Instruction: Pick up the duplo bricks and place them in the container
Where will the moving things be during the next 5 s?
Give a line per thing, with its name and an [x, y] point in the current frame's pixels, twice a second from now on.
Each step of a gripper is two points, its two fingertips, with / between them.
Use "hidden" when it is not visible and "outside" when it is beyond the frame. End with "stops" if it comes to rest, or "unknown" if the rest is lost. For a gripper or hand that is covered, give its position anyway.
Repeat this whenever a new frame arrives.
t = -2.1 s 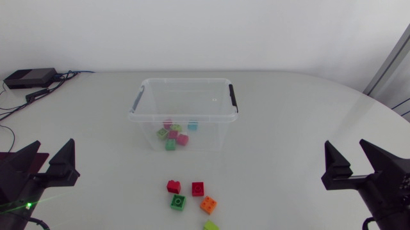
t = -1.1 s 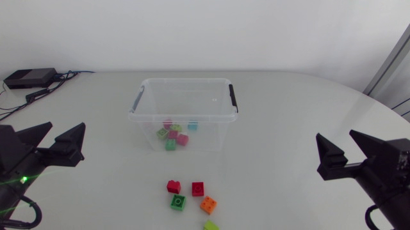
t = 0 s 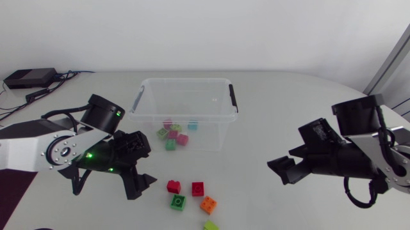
red duplo brick: [174, 187] [174, 187] [174, 187] [173, 185] [157, 163] [145, 157] [143, 118] [158, 86] [161, 130] stops
orange duplo brick: [208, 205] [208, 205] [208, 205] [208, 205] [208, 204] hidden [206, 195] [213, 160] [216, 95] [209, 102] [204, 112]
robot's left gripper: [149, 160]/[156, 186] [167, 173]/[167, 198] [173, 190]/[172, 203] [175, 190]/[175, 198] [154, 163]/[155, 171] [143, 160]/[144, 168] [144, 117]/[147, 125] [157, 90]/[162, 95] [139, 70]/[156, 93] [166, 142]/[170, 178] [178, 176]/[175, 210]
robot's right gripper: [265, 169]/[287, 157] [244, 197]/[258, 172] [222, 212]/[236, 187] [207, 218]/[221, 191] [210, 220]/[223, 195] [207, 220]/[217, 202] [209, 205]/[215, 196] [215, 172]/[222, 163] [213, 106]/[222, 100] [202, 99]/[210, 95] [200, 97]/[223, 82]

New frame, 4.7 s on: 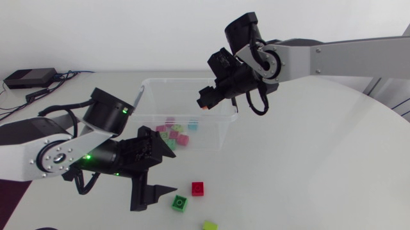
orange duplo brick: [206, 105] [204, 116] [202, 123] stops
green duplo brick: [179, 204] [179, 204] [180, 204] [171, 187] [162, 155] [160, 115] [166, 113] [173, 130] hidden hidden hidden
lime duplo brick: [209, 227] [209, 227] [209, 227] [209, 227] [210, 224] [210, 218] [220, 183] [219, 122] [212, 111] [206, 137] [205, 142]
robot's left gripper: [175, 161]/[175, 196] [179, 186]/[174, 219] [182, 193]/[177, 218] [177, 198]/[174, 209] [156, 154]/[157, 167] [157, 103]/[161, 114] [167, 96]/[173, 104] [145, 71]/[165, 98] [183, 155]/[188, 191] [195, 167]/[197, 198] [196, 172]/[196, 200]
robot's right gripper: [200, 103]/[214, 95] [204, 118]/[228, 98] [215, 198]/[231, 168] outside/[222, 205] outside/[212, 214] [212, 228]/[214, 219] [224, 196]/[227, 188] [226, 123]/[231, 117] [200, 102]/[208, 95] [237, 124]/[258, 103] [266, 170]/[285, 147]

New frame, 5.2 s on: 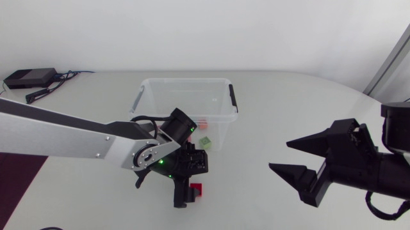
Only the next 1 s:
robot's left gripper: [198, 168]/[198, 197] [200, 167]/[199, 199] [198, 180]/[196, 209]

